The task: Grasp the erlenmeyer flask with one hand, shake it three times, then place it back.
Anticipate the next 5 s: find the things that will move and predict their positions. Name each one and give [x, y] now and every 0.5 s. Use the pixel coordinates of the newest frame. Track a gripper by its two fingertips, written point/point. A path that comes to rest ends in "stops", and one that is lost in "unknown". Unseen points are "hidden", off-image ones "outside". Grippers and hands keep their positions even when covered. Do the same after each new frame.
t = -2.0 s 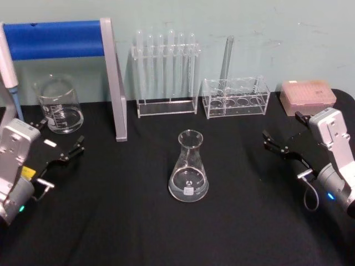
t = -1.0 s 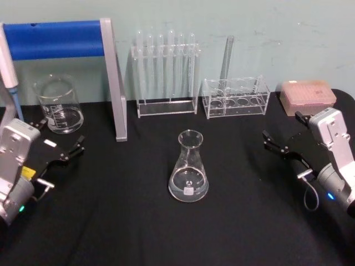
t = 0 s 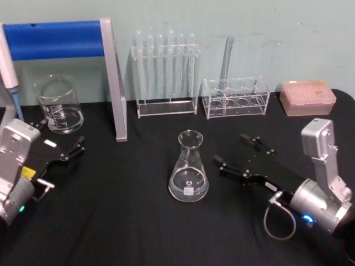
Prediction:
glass erlenmeyer flask: [189, 169] [189, 169] [189, 169] [189, 169] [189, 169] [189, 170] [190, 156] [191, 142] [193, 135] [194, 133] [192, 136]
robot's right gripper: [216, 158]/[241, 137] [194, 168]/[217, 143] [180, 161]/[202, 136] [173, 157]/[195, 132] [174, 156]/[195, 133] [179, 150]/[190, 138] [180, 149]/[190, 137] [185, 122]/[196, 111] [188, 110]/[200, 99] [189, 109]/[201, 99] [185, 112]/[197, 102]

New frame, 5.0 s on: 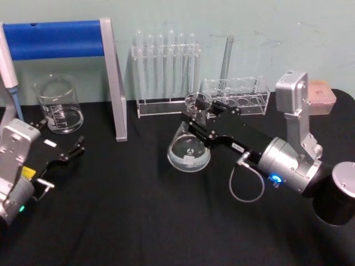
glass erlenmeyer flask: [192, 136] [154, 160] [133, 175] [155, 154] [206, 121] [232, 111] [191, 129] [149, 156] [155, 154] [207, 121] [241, 106]
robot's right gripper: [185, 112]/[197, 102] [144, 137]/[155, 123] [116, 158]/[127, 142] [144, 130]/[155, 117] [203, 95]/[216, 86] [232, 87]/[246, 79] [182, 104]/[195, 94] [135, 136]/[146, 122] [141, 132]/[153, 119] [202, 95]/[215, 86] [243, 80]/[258, 73]

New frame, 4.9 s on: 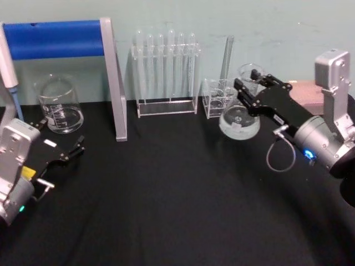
glass erlenmeyer flask: [243, 105] [234, 109] [190, 134] [176, 141] [188, 132] [200, 124] [238, 108] [229, 113] [208, 123] [196, 137] [192, 150]
robot's right gripper: [239, 81]/[253, 74] [234, 82]/[248, 74] [183, 105]/[196, 95] [143, 137]/[154, 123] [147, 132]/[158, 119] [193, 101]/[206, 91] [238, 82]/[252, 75] [231, 86]/[244, 78] [197, 99]/[210, 90] [189, 113]/[201, 104] [184, 128]/[196, 119]

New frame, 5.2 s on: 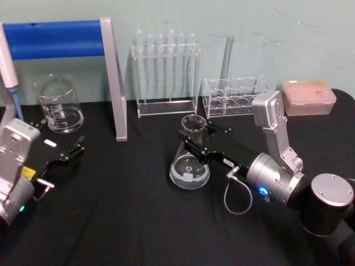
glass erlenmeyer flask: [191, 155] [190, 160] [189, 165] stops
robot's right gripper: [183, 132]/[195, 123] [182, 136]/[194, 127] [180, 143]/[191, 133] [179, 145]/[190, 136] [177, 148]/[191, 136] [172, 152]/[197, 132] [175, 156]/[199, 135] [194, 172]/[217, 149] [232, 143]/[259, 126] [250, 119]/[281, 111] [239, 129]/[271, 116]

